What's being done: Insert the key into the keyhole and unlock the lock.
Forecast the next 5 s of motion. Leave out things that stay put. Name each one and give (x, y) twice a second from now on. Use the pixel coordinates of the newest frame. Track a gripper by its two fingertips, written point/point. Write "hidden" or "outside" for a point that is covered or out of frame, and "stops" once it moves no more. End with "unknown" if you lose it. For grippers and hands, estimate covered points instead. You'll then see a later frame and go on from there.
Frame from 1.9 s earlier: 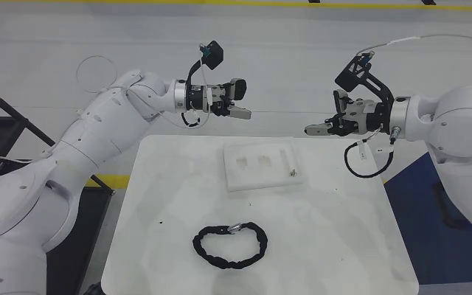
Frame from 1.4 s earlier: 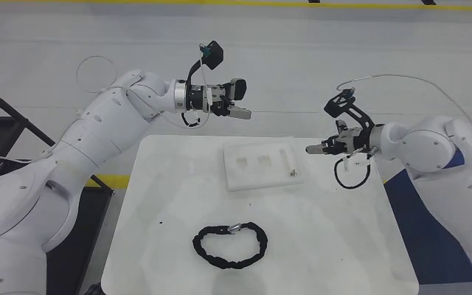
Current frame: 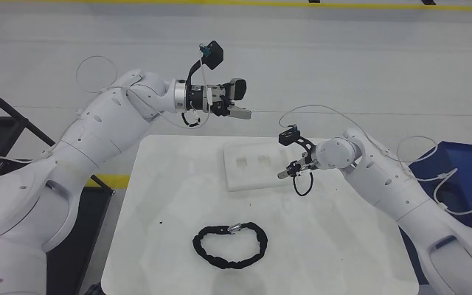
small silver key: hidden hidden hidden hidden (293, 173) (292, 174) (291, 175) (290, 176) (312, 173) (320, 169) (322, 168)
robot's left gripper: (246, 88)/(251, 117) (246, 88)/(251, 117) (246, 88)/(251, 117) (246, 88)/(251, 117) (246, 88)/(251, 117) (246, 88)/(251, 117) (246, 88)/(251, 117) (246, 88)/(251, 117) (246, 88)/(251, 117) (246, 88)/(251, 117) (234, 128)/(238, 157)
robot's right gripper: (277, 177)/(304, 161) (276, 175)/(303, 162) (274, 179)/(301, 167) (281, 174)/(294, 170) (284, 175)/(293, 172) (289, 176)/(291, 175) (291, 172)/(292, 172) (290, 176)/(290, 176) (317, 167)/(318, 167) stops

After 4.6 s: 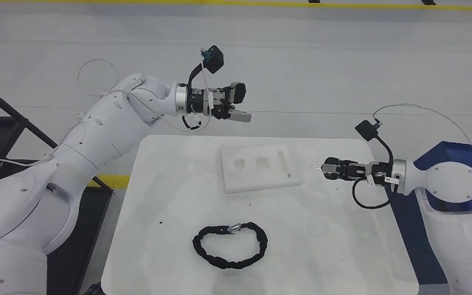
small silver key: (322, 168) (322, 168) (322, 168) (322, 168) (322, 168) (322, 168) (322, 168) (322, 168) (322, 168) (320, 172) (314, 191)
black chain lock: (230, 246) (230, 246) (230, 246) (230, 246) (230, 246) (230, 246) (230, 246) (230, 246) (231, 245) (234, 238) (243, 223)
robot's left gripper: (245, 92)/(251, 120) (233, 137)/(236, 168) (228, 173)/(229, 207) (226, 185)/(225, 219) (229, 185)/(227, 222) (230, 201)/(226, 245) (228, 205)/(226, 249) (231, 212)/(230, 251) (233, 226)/(233, 228) (242, 214)/(242, 216) (258, 200)/(257, 203)
robot's right gripper: (320, 167)/(321, 167) (320, 167)/(321, 167) (320, 167)/(321, 167) (320, 167)/(321, 167) (320, 167)/(321, 167) (320, 167)/(321, 167) (320, 167)/(321, 167) (320, 167)/(321, 167) (320, 167)/(321, 167) (320, 167)/(321, 167) (312, 191)/(312, 191)

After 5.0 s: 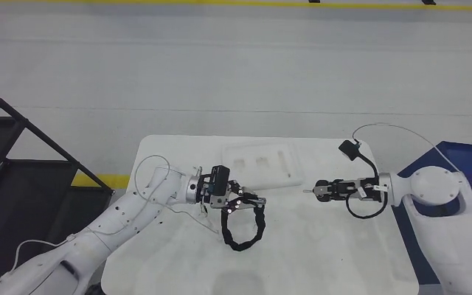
small silver key: (314, 191) (312, 196) (312, 194) (313, 192) (318, 194) (318, 198) (313, 201) stops
black chain lock: (243, 223) (262, 213) (269, 208) (274, 204) (278, 201) (280, 203) stops
robot's left gripper: (258, 200)/(257, 203) (275, 197)/(275, 200) (276, 196)/(276, 198) (286, 188)/(286, 191) (286, 185)/(287, 188) (292, 191)/(292, 193) (291, 190)/(292, 193) (294, 191)/(294, 193) (295, 193)/(295, 195) (295, 193)/(295, 196) (294, 190)/(294, 193)
robot's right gripper: (312, 191)/(312, 191) (311, 196)/(311, 196) (311, 194)/(311, 194) (313, 191)/(313, 191) (317, 192)/(317, 192) (318, 197)/(319, 197) (311, 200)/(311, 200) (308, 201)/(308, 201) (307, 199)/(308, 199) stops

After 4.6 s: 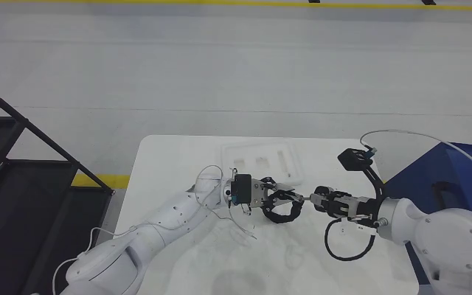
small silver key: (313, 199) (311, 198) (309, 196) (309, 195) (310, 194) (312, 190) (305, 189) (305, 185) (307, 182) (307, 183) (302, 187)
black chain lock: (282, 206) (282, 205) (281, 204) (281, 204) (281, 204) (279, 204) (269, 201) (268, 198) (270, 197) (271, 201) (267, 201)
robot's left gripper: (296, 193)/(296, 196) (294, 189)/(294, 192) (295, 190)/(295, 193) (294, 188)/(295, 191) (296, 193)/(296, 196) (293, 187)/(293, 190) (286, 182)/(285, 185) (286, 182)/(286, 185) (289, 178)/(289, 180) (291, 183)/(291, 185) (286, 186)/(286, 188)
robot's right gripper: (310, 196)/(311, 196) (307, 196)/(308, 196) (306, 196)/(307, 196) (304, 195)/(305, 195) (303, 196)/(304, 196) (302, 199)/(329, 187) (302, 211)/(324, 183) (298, 216)/(321, 176) (289, 227)/(312, 179) (289, 222)/(312, 176) (296, 214)/(313, 170)

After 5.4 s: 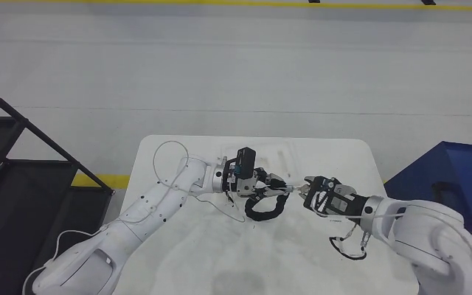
small silver key: (301, 190) (302, 192) (302, 196) (302, 196) (303, 195) (291, 198) (289, 218) (287, 231) (286, 244) stops
black chain lock: (267, 202) (267, 203) (269, 205) (271, 208) (276, 214) (272, 215) (268, 221) (266, 224) (264, 227) stops
robot's left gripper: (287, 187)/(286, 189) (287, 188)/(287, 190) (289, 191)/(289, 193) (292, 193)/(291, 196) (290, 193)/(289, 195) (276, 196)/(276, 199) (274, 216)/(274, 218) (273, 184)/(269, 225) (257, 143)/(250, 190) (245, 105)/(240, 156) (243, 97)/(241, 147)
robot's right gripper: (299, 196)/(306, 181) (298, 196)/(303, 185) (296, 198)/(300, 191) (296, 196)/(298, 194) (296, 195)/(302, 189) (301, 205)/(321, 167) (296, 210)/(314, 169) (292, 205)/(305, 164) (295, 186)/(304, 144) (297, 156)/(304, 113) (296, 149)/(303, 106)

